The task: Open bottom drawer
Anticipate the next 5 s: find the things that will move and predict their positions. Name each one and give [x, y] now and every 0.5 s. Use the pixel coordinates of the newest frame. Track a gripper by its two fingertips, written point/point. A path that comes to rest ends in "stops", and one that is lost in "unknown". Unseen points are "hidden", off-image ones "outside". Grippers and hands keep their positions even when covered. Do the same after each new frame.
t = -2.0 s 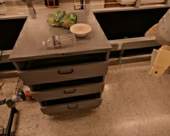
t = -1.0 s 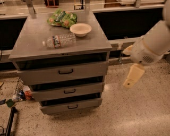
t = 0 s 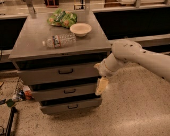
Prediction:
robot gripper with yellow fingers: [94, 66]/[97, 94] [88, 75]/[91, 102] [83, 84]/[88, 109] [80, 91]/[87, 115] [79, 94]/[87, 116] [79, 97]/[87, 117] [79, 99]/[88, 118] [81, 99]/[89, 118] [83, 98]/[90, 117] [83, 98]/[88, 115] [83, 99]/[85, 110]

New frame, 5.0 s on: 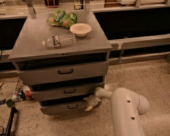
grey drawer with black handle: [71, 103] [72, 107] [72, 111] [72, 112] [72, 113] [72, 113] [72, 113] [72, 113] [72, 113] [72, 114] [73, 116]
robot gripper with yellow fingers: [83, 99]/[85, 110] [83, 106]/[84, 112] [83, 112]/[84, 116] [84, 114]/[85, 117] [83, 108]/[86, 120] [84, 109]/[87, 116] [86, 110]/[86, 111] [83, 111]/[84, 112] [82, 113]/[83, 114] [82, 116]/[82, 117] [81, 119]/[82, 120]

